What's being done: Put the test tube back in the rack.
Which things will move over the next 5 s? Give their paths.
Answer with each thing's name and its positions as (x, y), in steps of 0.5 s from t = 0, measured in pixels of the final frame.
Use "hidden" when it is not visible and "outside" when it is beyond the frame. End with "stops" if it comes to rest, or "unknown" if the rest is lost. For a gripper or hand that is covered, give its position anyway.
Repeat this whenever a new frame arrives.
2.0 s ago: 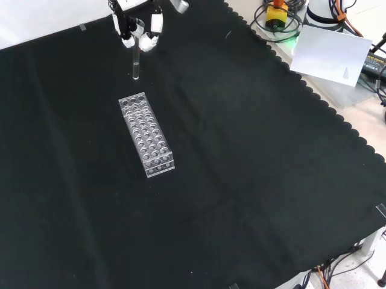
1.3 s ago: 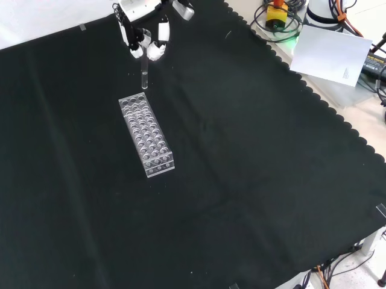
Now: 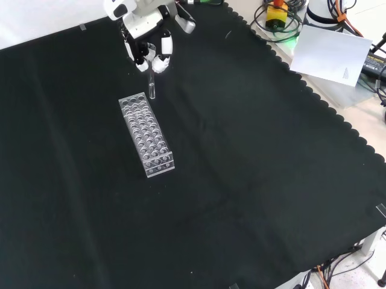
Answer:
clear test tube: (151, 71) (148, 75) (144, 74) (144, 76) (144, 78) (143, 79) (142, 78) (143, 79) (144, 80) (145, 82) (144, 83)
robot's hand: (152, 71) (148, 74) (144, 74) (144, 77) (144, 79) (143, 80) (142, 79) (144, 80) (147, 82) stops

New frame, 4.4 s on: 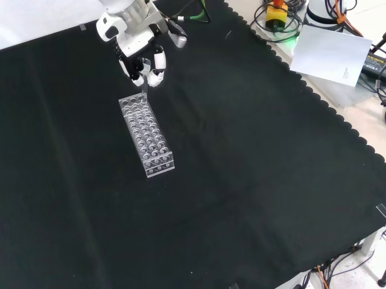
clear test tube: (145, 82) (144, 83) (144, 84) (143, 85) (144, 88) (146, 90) (145, 92) (147, 92) (150, 93) (150, 98) (150, 98)
robot's hand: (148, 85) (147, 85) (148, 79) (144, 87) (150, 82) (149, 91) (150, 88) (148, 94) (151, 96) (150, 91) (140, 87)

